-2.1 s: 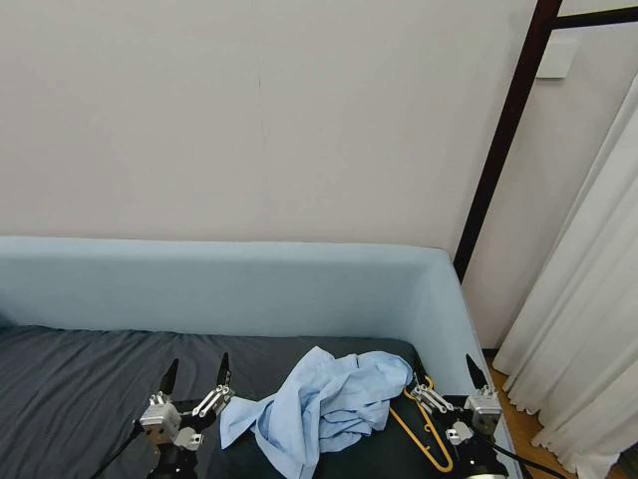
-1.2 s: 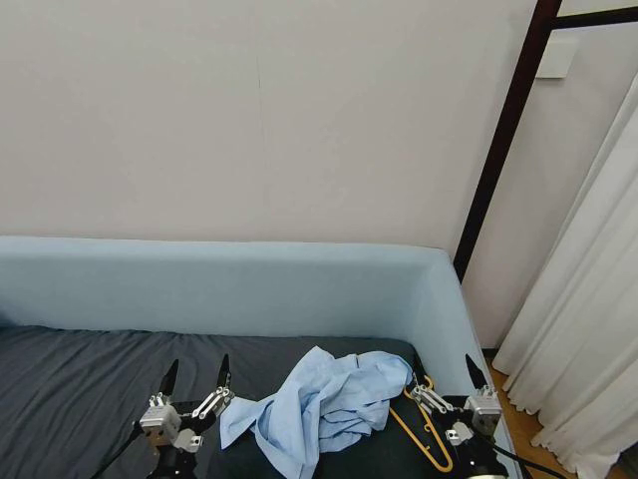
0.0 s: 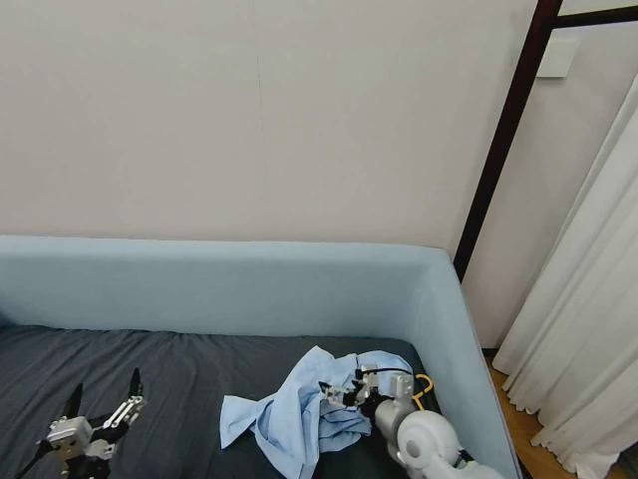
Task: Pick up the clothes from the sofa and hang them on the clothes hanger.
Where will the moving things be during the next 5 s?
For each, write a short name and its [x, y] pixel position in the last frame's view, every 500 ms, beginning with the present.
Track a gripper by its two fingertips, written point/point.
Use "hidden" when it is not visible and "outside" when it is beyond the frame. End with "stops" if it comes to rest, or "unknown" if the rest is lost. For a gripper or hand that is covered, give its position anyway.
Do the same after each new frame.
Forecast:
light blue shirt: [319, 404] [319, 404] [319, 404] [315, 381] [309, 342] [303, 302] [323, 236] [355, 180] [330, 328] [323, 384] [325, 377]
robot's left gripper: [77, 388]/[129, 372] [62, 386]/[115, 368] [67, 384]/[119, 366] [70, 384]/[122, 365] [72, 381]/[123, 362] [69, 378]/[120, 358] [67, 377]/[119, 357] [68, 375]/[120, 355] [64, 379]/[116, 358] [70, 383]/[121, 363] [77, 385]/[128, 365]
robot's right gripper: [350, 384]/[320, 384] [341, 409]/[312, 413] [324, 413]/[311, 416] [310, 410]/[310, 410] [315, 302]/[315, 302] [334, 132]/[334, 132] outside outside [310, 218]/[310, 218] [325, 362]/[325, 362] [355, 325]/[342, 326]

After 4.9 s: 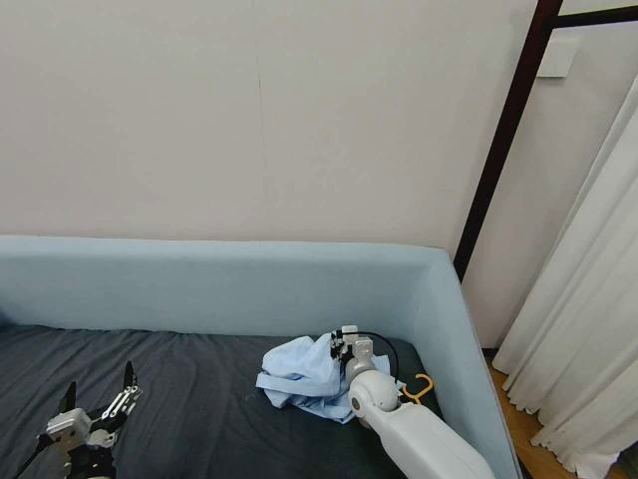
robot's right gripper: [344, 331]/[335, 331] [370, 320]/[347, 313] [379, 340]/[349, 331] [367, 373]/[337, 385] [380, 374]/[352, 390] [374, 373]/[348, 393] [380, 354]/[354, 371] [380, 336]/[355, 354] [363, 356]/[338, 376] [363, 356]/[340, 376] [377, 349]/[354, 367]

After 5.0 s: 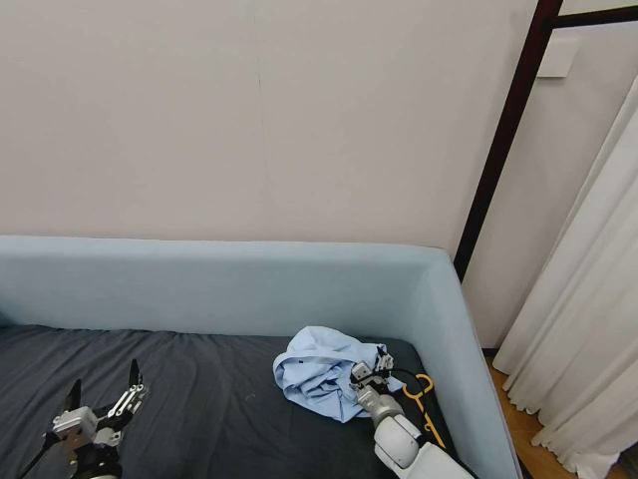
light blue shirt: [334, 373] [334, 373] [334, 373] [334, 373] [334, 373] [334, 373] [334, 373] [341, 361] [346, 346] [350, 294] [316, 281]
robot's left gripper: [80, 382]/[132, 363] [85, 381]/[136, 362] [84, 381]/[134, 362] [85, 380]/[135, 361] [85, 380]/[136, 361] [79, 382]/[130, 362] [83, 382]/[134, 362] [93, 375]/[142, 359] [114, 371]/[161, 360] [161, 344]/[202, 347] [215, 336]/[255, 345]
robot's right gripper: [379, 350]/[356, 368] [389, 365]/[363, 381] [376, 374]/[349, 390] [391, 356]/[365, 371] [392, 357]/[367, 372] [378, 361]/[367, 368] [369, 359]/[368, 359] [363, 309]/[363, 309] [357, 261]/[357, 261] [343, 170]/[343, 170] [301, 161]/[300, 161]

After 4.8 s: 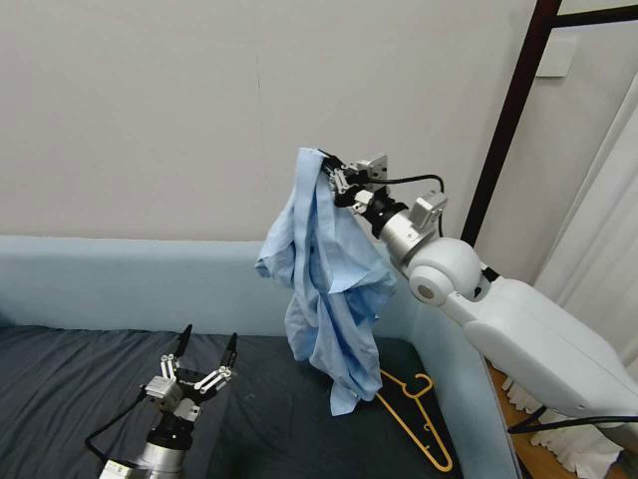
light blue shirt: [327, 278] [300, 284] [291, 289] [291, 290] [293, 291] [296, 292] [294, 292] [287, 298] [273, 322] [269, 321] [269, 364]
robot's left gripper: [195, 329]/[235, 337] [229, 339]/[266, 343] [250, 331]/[282, 325] [238, 333]/[270, 328] [233, 322]/[260, 321] [259, 320]/[267, 320] [263, 318]/[263, 318] [218, 281]/[218, 281] [200, 282]/[200, 282] [182, 242]/[182, 242] [203, 302]/[203, 302]
robot's right gripper: [316, 154]/[315, 154] [288, 169]/[288, 169] [278, 175]/[278, 175] [281, 177]/[280, 177] [281, 179]/[281, 179] [281, 183]/[281, 183] [279, 182]/[279, 182] [319, 185]/[319, 185] [335, 194]/[334, 194] [339, 206]/[339, 206] [350, 320]/[350, 320]

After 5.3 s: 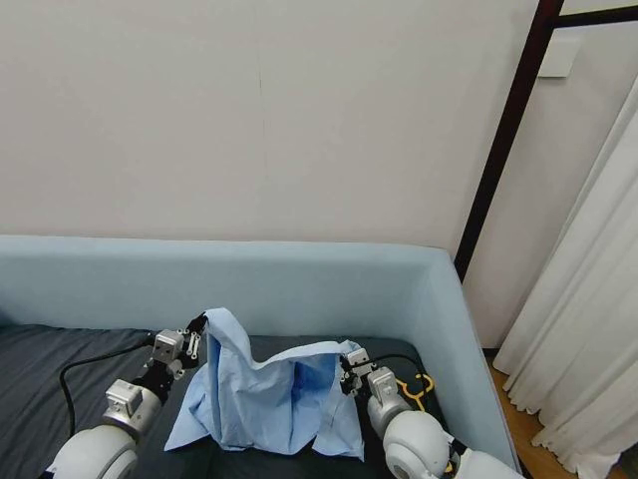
light blue shirt: [268, 397] [270, 391] [266, 388] [259, 385] [256, 377] [256, 378] [257, 377] [258, 376] [261, 362] [270, 339] [289, 313]
robot's left gripper: [205, 315]/[205, 315] [200, 300]/[200, 300] [198, 294]/[198, 295] [202, 286]/[202, 286] [196, 275]/[196, 275] [196, 277]/[196, 277] [195, 274]/[195, 274] [195, 274]/[195, 274] [194, 266]/[194, 266] [178, 203]/[178, 203] [192, 219]/[192, 219]
robot's right gripper: [341, 356]/[340, 357] [346, 352]/[326, 361] [348, 351]/[341, 354] [305, 367]/[285, 385] [298, 376]/[270, 409] [287, 354]/[253, 375] [292, 361]/[272, 373] [293, 361]/[290, 363] [294, 309]/[294, 309] [341, 213]/[341, 213] [350, 214]/[350, 214]

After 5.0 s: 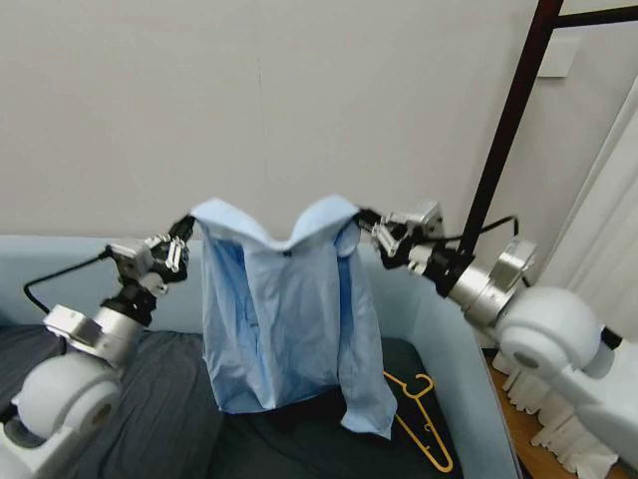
light blue shirt: [289, 313] [292, 365] [291, 381] [288, 397] [286, 402] [284, 397] [284, 394] [284, 394] [284, 394] [284, 392] [283, 388]
yellow clothes hanger: [405, 407] [405, 407] [405, 407] [405, 407] [405, 407] [405, 407] [405, 407] [405, 408] [404, 394] [384, 332] [351, 333]
robot's left gripper: [192, 219]/[192, 219] [186, 289]/[186, 289] [191, 308]/[191, 308] [178, 320]/[178, 320] [179, 310]/[179, 310] [182, 300]/[182, 300] [184, 296]/[184, 296] [184, 296]/[184, 296] [184, 296]/[184, 296] [186, 294]/[186, 294] [186, 288]/[186, 288]
robot's right gripper: [350, 214]/[350, 214] [352, 315]/[352, 315] [335, 324]/[335, 324] [382, 355]/[366, 360] [417, 359]/[387, 371] [427, 388]/[399, 400] [437, 401]/[413, 408] [428, 409]/[420, 413] [426, 411]/[425, 411] [413, 325]/[411, 325] [390, 327]/[388, 328]

